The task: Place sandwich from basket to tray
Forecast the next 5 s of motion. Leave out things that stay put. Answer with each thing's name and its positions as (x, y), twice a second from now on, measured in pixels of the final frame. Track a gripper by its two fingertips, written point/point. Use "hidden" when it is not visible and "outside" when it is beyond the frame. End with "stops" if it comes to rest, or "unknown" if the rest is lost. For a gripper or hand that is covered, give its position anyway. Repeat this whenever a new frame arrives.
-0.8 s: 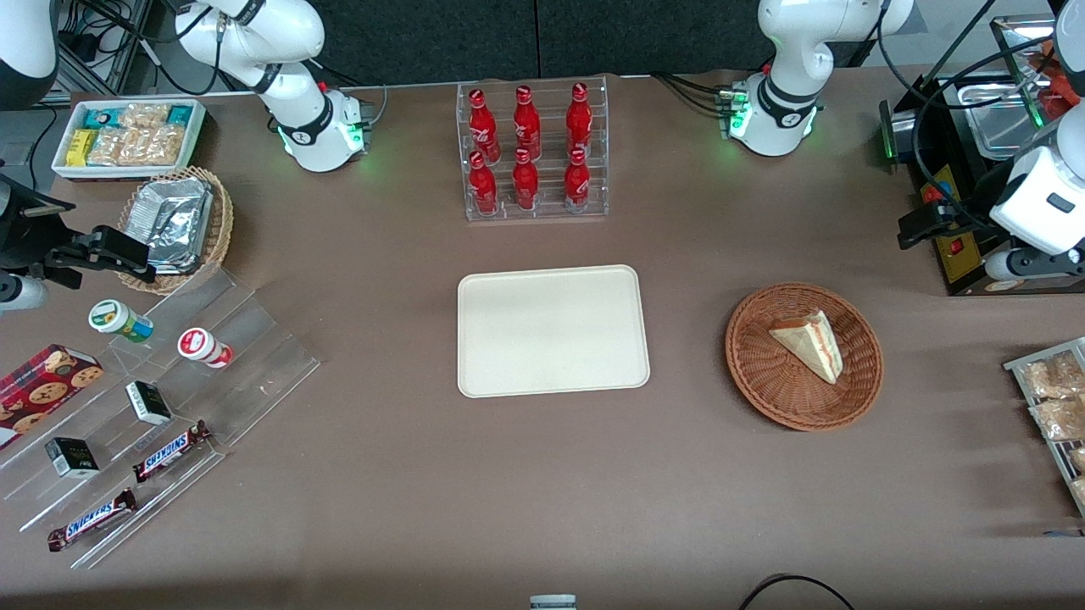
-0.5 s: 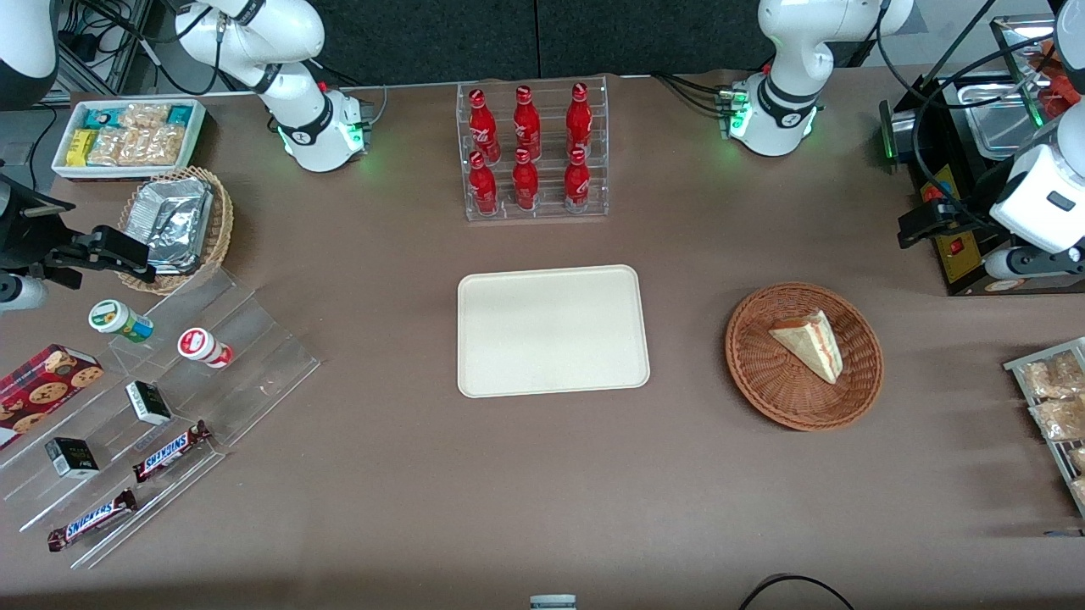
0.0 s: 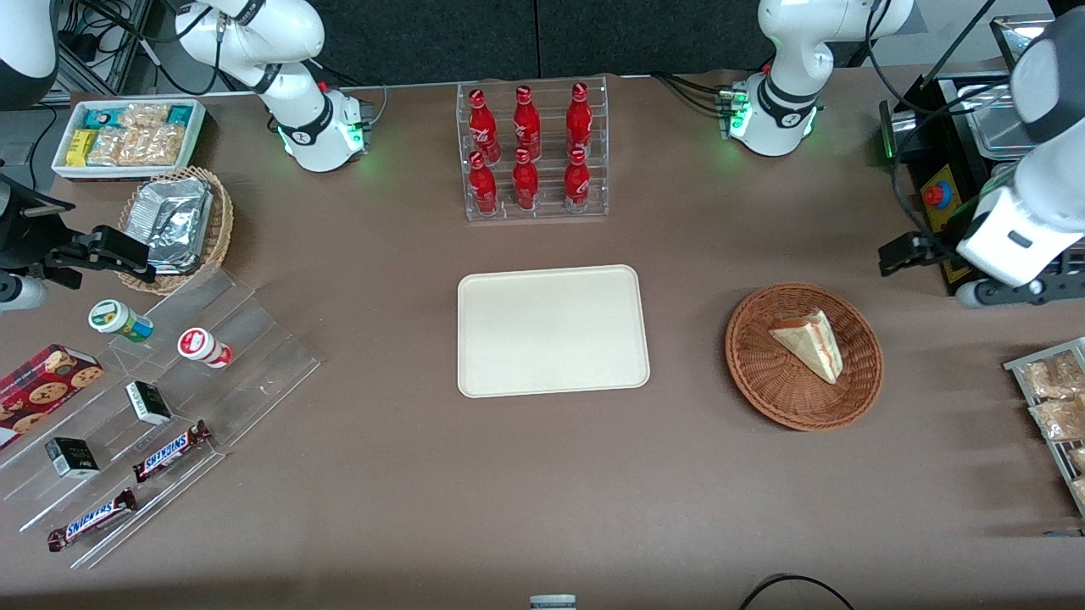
triangular sandwich: (812, 344) (812, 344) (812, 344) (812, 344) (812, 344) (812, 344) (812, 344) (822, 347) (778, 351) (687, 350) (603, 348)
gripper: (885, 270)/(949, 264) (855, 303)/(910, 291) (832, 325)/(877, 304) (818, 330)/(858, 305) (809, 341)/(844, 314) (803, 346)/(835, 317) (798, 342)/(826, 315) (813, 334)/(823, 324) (787, 337)/(794, 332) (677, 318)/(685, 316) (593, 322)/(601, 321)

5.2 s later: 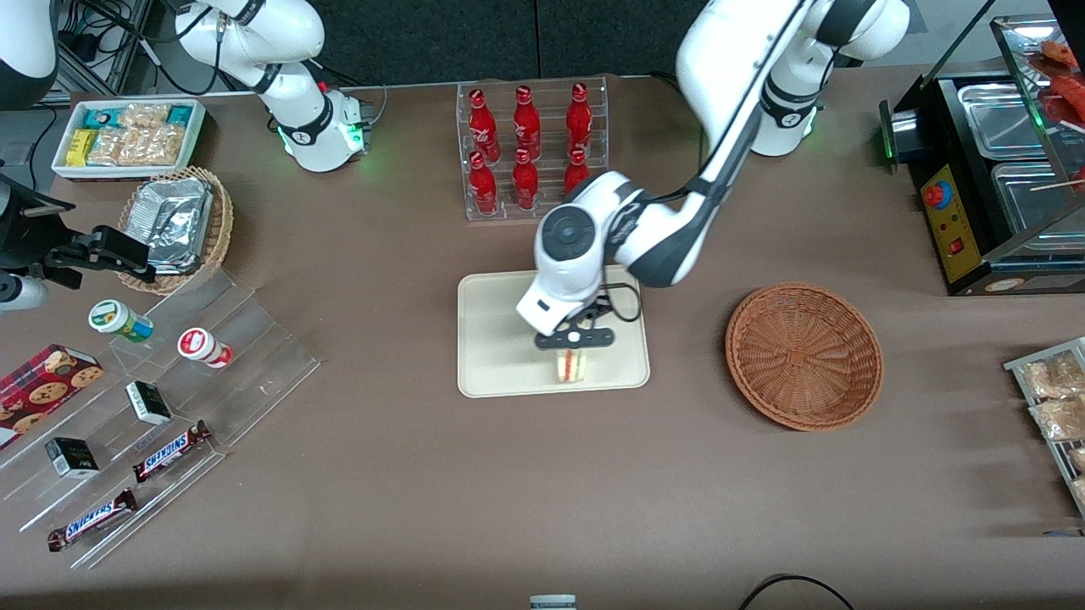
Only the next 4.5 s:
triangular sandwich: (571, 347) (548, 334) stops
gripper: (568, 323)/(576, 322) (547, 315)/(555, 315) (547, 310)/(555, 310) (538, 311)/(565, 309) (530, 315)/(575, 307) (589, 352)/(637, 337) (669, 364)/(722, 352) (764, 338)/(820, 328) (816, 288)/(878, 288) (852, 222)/(919, 222)

